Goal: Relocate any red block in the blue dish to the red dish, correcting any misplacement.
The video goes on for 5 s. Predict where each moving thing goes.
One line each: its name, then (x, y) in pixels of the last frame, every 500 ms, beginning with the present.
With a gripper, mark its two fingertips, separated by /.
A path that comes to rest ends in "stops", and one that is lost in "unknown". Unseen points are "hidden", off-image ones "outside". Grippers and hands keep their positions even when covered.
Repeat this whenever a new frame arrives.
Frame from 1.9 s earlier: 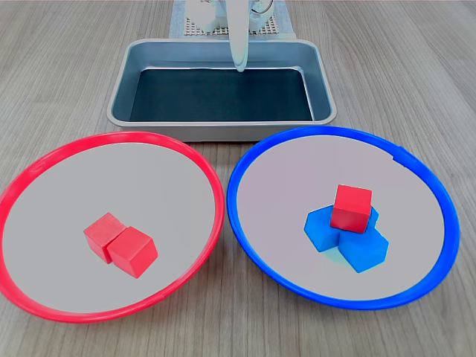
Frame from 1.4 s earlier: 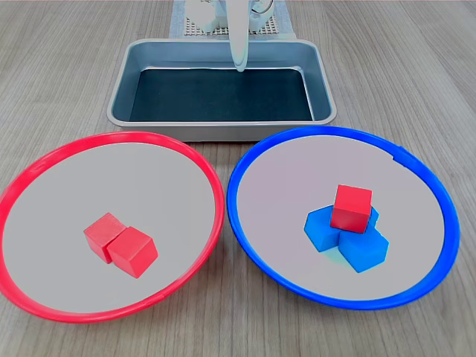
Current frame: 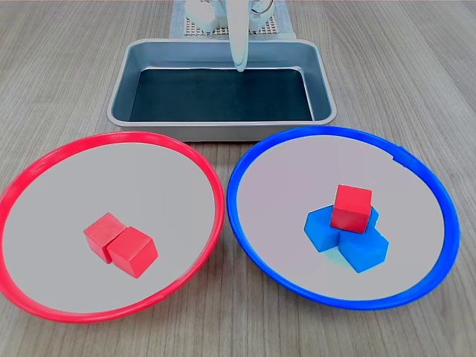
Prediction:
red cube block: (351, 209) (351, 209) (351, 209) (351, 209) (351, 209) (351, 209) (351, 209) (349, 208) (340, 208) (314, 184) (285, 155)
white robot gripper: (241, 71)/(238, 65) (241, 71)/(238, 65) (237, 40)/(238, 31) outside outside outside (324, 205)/(405, 223) (315, 212)/(379, 220) (315, 215)/(364, 222) (290, 193)/(339, 200) (258, 165)/(312, 172)

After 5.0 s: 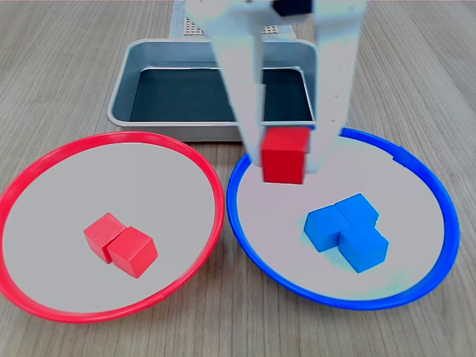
red cube block: (285, 155) (209, 176) (149, 194) (149, 203) (150, 212) (151, 217) stops
white robot gripper: (258, 165)/(312, 172) (190, 176)/(225, 196) (136, 186)/(155, 217) (137, 194)/(155, 226) (138, 202)/(155, 235) (133, 189)/(162, 224) (125, 161)/(172, 199) outside outside outside (241, 68)/(238, 61)

